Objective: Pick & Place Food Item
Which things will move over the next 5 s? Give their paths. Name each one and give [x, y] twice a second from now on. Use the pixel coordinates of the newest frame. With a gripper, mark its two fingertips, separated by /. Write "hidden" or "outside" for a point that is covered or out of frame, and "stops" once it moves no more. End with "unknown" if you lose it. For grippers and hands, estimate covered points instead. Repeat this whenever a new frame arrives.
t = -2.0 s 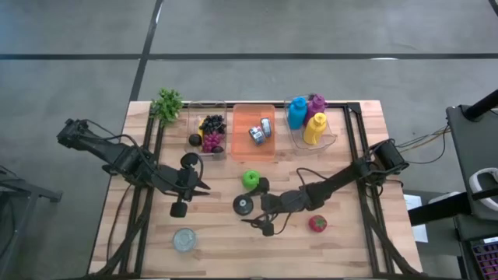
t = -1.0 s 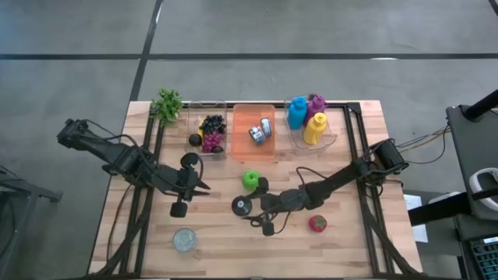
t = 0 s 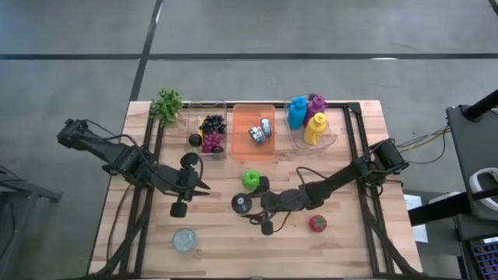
clear bottle with black cap: [241, 206] [241, 205] [242, 203] [251, 188] [278, 158] [302, 132] [309, 122] stops
robot's right gripper: [240, 214]/[240, 199] [240, 214]/[240, 198] [240, 211]/[241, 195] [246, 201]/[247, 185] [270, 158]/[279, 144] [294, 131]/[307, 123] [302, 115]/[316, 112] stops

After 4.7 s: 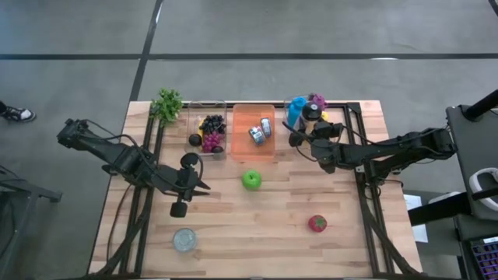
robot's left gripper: [210, 189]/[209, 193] [210, 189]/[209, 193] [210, 189]/[209, 193] [210, 189]/[209, 193] [210, 189]/[209, 193] [210, 189]/[209, 193] [210, 189]/[209, 193] [210, 189]/[209, 194] [210, 189]/[209, 193] [214, 190]/[213, 195] [225, 189]/[225, 197]
robot's right gripper: [300, 117]/[315, 114] [301, 117]/[315, 114] [302, 119]/[316, 117] [301, 119]/[316, 117] [299, 120]/[314, 117] [298, 121]/[315, 117] [298, 121]/[316, 116] [299, 131]/[316, 123] [289, 166]/[299, 148] [286, 182]/[291, 162] [286, 183]/[291, 162]

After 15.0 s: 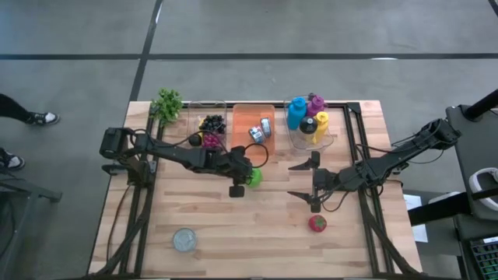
green apple: [252, 177] [252, 177] [252, 177] [254, 177] [249, 170] [226, 138] [211, 123] [200, 115] [199, 116] stops
robot's left gripper: [252, 173]/[252, 178] [251, 173]/[251, 178] [251, 176]/[251, 176] [253, 175]/[253, 175] [248, 167]/[248, 167] [224, 135]/[224, 135] [205, 112]/[205, 112] [198, 112]/[198, 112] [197, 112]/[198, 113] [195, 111]/[200, 114] [208, 121]/[212, 124]

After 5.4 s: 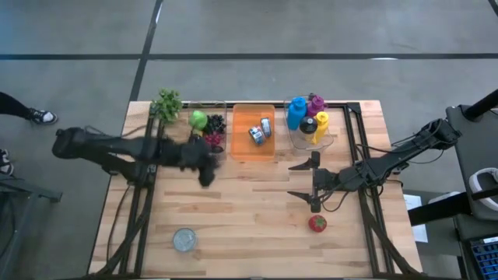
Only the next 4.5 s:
silver tin can: [184, 240] hidden hidden hidden hidden [222, 214] [227, 209] [235, 203] stops
robot's left gripper: [217, 157]/[220, 162] [206, 211]/[206, 214] [190, 242]/[190, 243] [185, 243]/[185, 244] [193, 236]/[193, 236] [214, 221]/[214, 222] [231, 212]/[231, 212] [239, 204]/[239, 204] [243, 204]/[243, 204] [234, 196]/[234, 196]

